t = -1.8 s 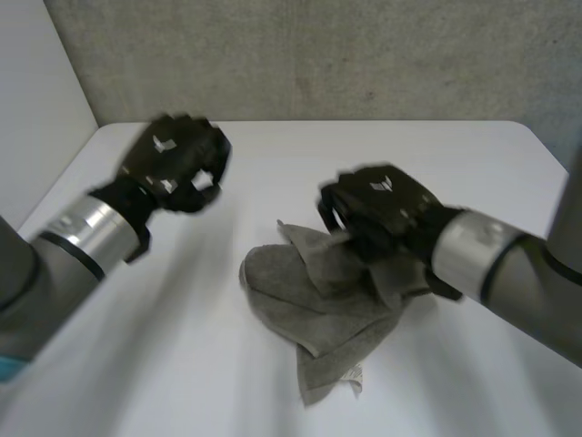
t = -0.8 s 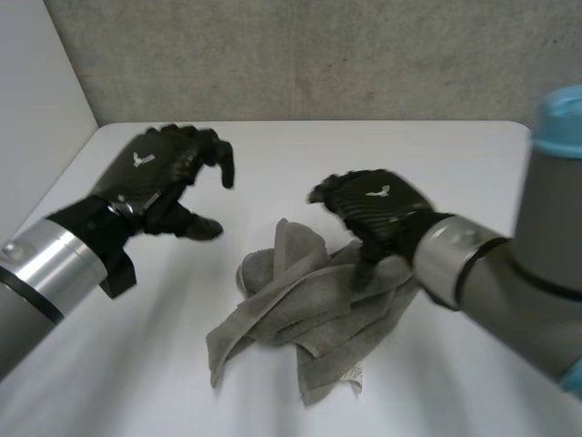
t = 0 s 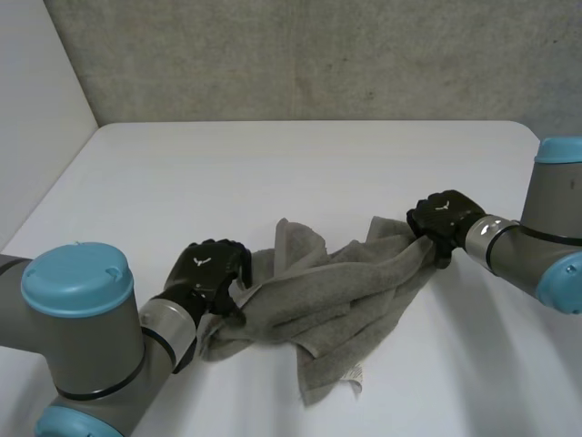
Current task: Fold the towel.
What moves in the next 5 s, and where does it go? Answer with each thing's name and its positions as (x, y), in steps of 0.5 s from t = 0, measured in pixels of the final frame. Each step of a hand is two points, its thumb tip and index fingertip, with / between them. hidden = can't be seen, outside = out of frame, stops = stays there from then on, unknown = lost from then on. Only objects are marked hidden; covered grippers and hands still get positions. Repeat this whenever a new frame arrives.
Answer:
gray towel: (326, 299) (329, 293) (326, 299) (289, 192) (262, 127) (276, 225) (276, 225) (276, 225) (276, 223) (277, 216) (278, 217)
left robot hand: (242, 322)/(247, 286) (240, 284)/(248, 266) (250, 319)/(257, 285) (191, 187)/(200, 170) (141, 106)/(150, 99) (125, 225)/(129, 209) (119, 221)/(121, 206) (118, 219)/(121, 204) (118, 219)/(122, 204) (98, 189)/(103, 171) (93, 179)/(100, 155)
right robot hand: (442, 267)/(416, 232) (431, 226)/(411, 207) (432, 251)/(409, 233) (414, 192)/(388, 170) (404, 172)/(371, 141) (425, 310)/(370, 246) (422, 295)/(397, 263) (416, 293)/(399, 269) (418, 279)/(403, 265) (464, 203)/(448, 187) (484, 166)/(466, 142)

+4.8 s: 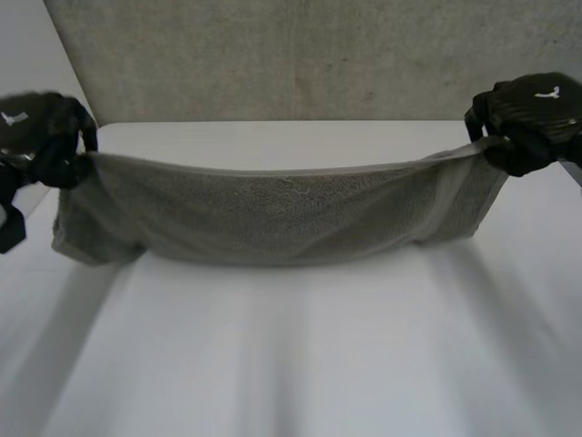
gray towel: (277, 212) (279, 223) (280, 235) (282, 246) (282, 246) (355, 249) (346, 257) (320, 259) (320, 259) (320, 259) (326, 260)
left robot hand: (85, 171)/(92, 151) (103, 191)/(112, 160) (121, 211)/(133, 168) (139, 230)/(154, 177) (132, 265)/(150, 212) (136, 260)/(156, 203) (141, 253)/(160, 194) (218, 259)/(238, 196) (290, 265)/(309, 202) (266, 263)/(279, 205) (235, 263)/(245, 205)
right robot hand: (491, 157)/(476, 140) (473, 178)/(452, 145) (455, 199)/(429, 150) (436, 220)/(406, 155) (454, 279)/(430, 245) (549, 231)/(534, 209) (399, 244)/(374, 213) (343, 277)/(304, 222) (407, 283)/(362, 213) (408, 293)/(367, 227) (415, 295)/(381, 240)

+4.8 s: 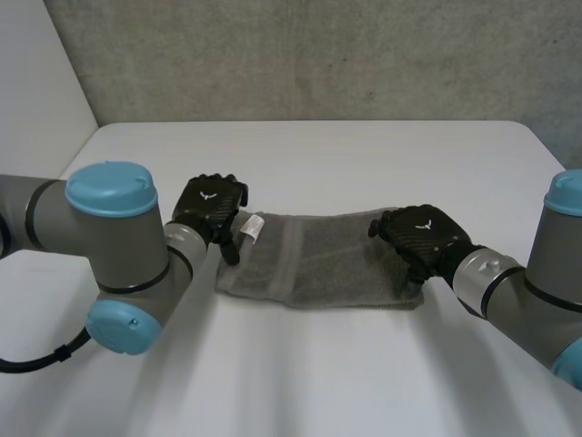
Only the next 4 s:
gray towel: (320, 259) (334, 263) (348, 267) (360, 270) (354, 270) (325, 270) (311, 270) stops
left robot hand: (234, 263)/(244, 206) (237, 262)/(248, 203) (240, 261)/(252, 200) (242, 260)/(255, 198) (239, 256)/(251, 193) (227, 226)/(237, 161) (216, 210)/(233, 143) (288, 289)/(296, 229) (278, 295)/(292, 233)
right robot hand: (407, 294)/(371, 235) (426, 296)/(397, 249) (444, 299)/(423, 263) (460, 301)/(445, 276) (447, 292)/(431, 270) (364, 249)/(347, 214) (300, 286)/(256, 208) (359, 286)/(326, 214) (354, 296)/(323, 226)

